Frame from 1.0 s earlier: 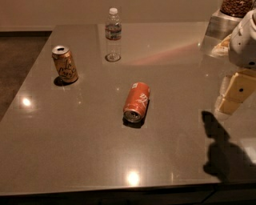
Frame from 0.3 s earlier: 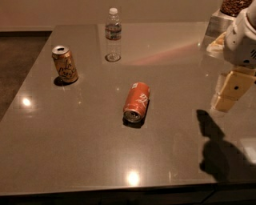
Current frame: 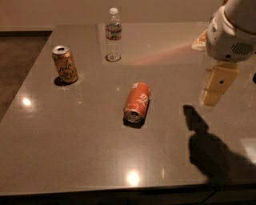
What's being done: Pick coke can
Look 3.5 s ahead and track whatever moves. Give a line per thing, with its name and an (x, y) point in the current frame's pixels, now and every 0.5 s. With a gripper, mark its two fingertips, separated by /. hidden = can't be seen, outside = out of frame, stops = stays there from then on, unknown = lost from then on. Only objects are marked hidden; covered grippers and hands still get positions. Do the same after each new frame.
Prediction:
red coke can: (137, 102) (137, 102) (137, 102) (137, 102) (137, 102) (144, 96) (151, 90) (155, 86)
robot gripper: (206, 109)/(193, 48) (184, 105)/(166, 51) (167, 108)/(144, 58) (160, 114)/(131, 68) (155, 119)/(119, 78) (156, 110)/(130, 77) (158, 101)/(141, 75) (158, 95)/(148, 74)

